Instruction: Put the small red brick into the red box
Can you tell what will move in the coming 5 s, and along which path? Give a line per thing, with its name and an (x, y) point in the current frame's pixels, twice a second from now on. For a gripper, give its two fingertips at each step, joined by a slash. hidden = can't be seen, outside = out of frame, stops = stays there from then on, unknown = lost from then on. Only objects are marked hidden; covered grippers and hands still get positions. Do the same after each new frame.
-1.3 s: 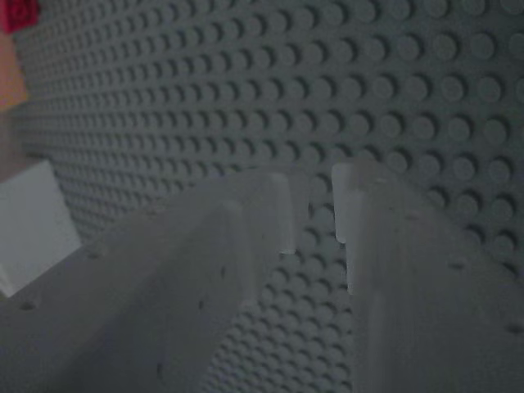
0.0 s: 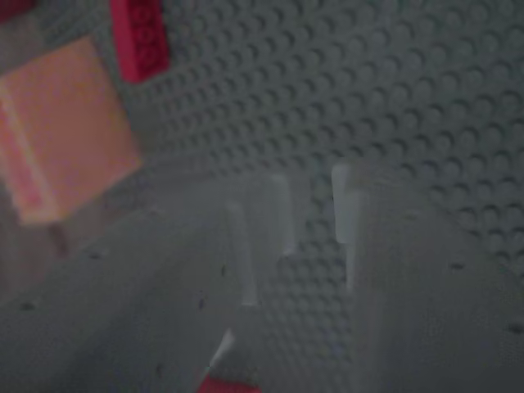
small red brick: (138, 34) (216, 60) (254, 99) (266, 146) (277, 186) (285, 193) (293, 200) (298, 205) (298, 205) (298, 205) hidden
white robot gripper: (308, 185)/(341, 179) (237, 182)/(341, 179) (207, 180)/(341, 179) (204, 179)/(341, 179) (206, 179)/(341, 179) (226, 180)/(341, 179) (247, 180)/(341, 179) (260, 181)/(341, 179) (260, 181)/(341, 179) (264, 181)/(341, 179) (289, 183)/(341, 179)

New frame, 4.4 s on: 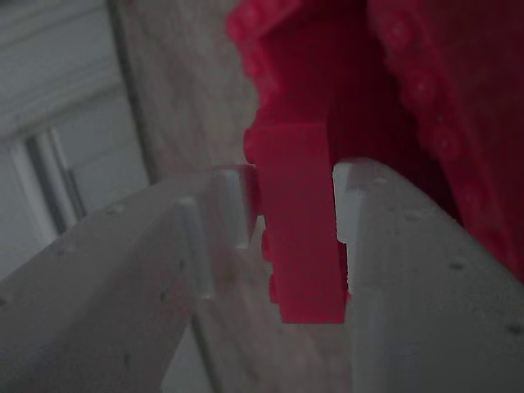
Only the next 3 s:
white robot gripper: (260, 181)/(341, 179) (284, 183)/(341, 179) (308, 185)/(341, 179) stops

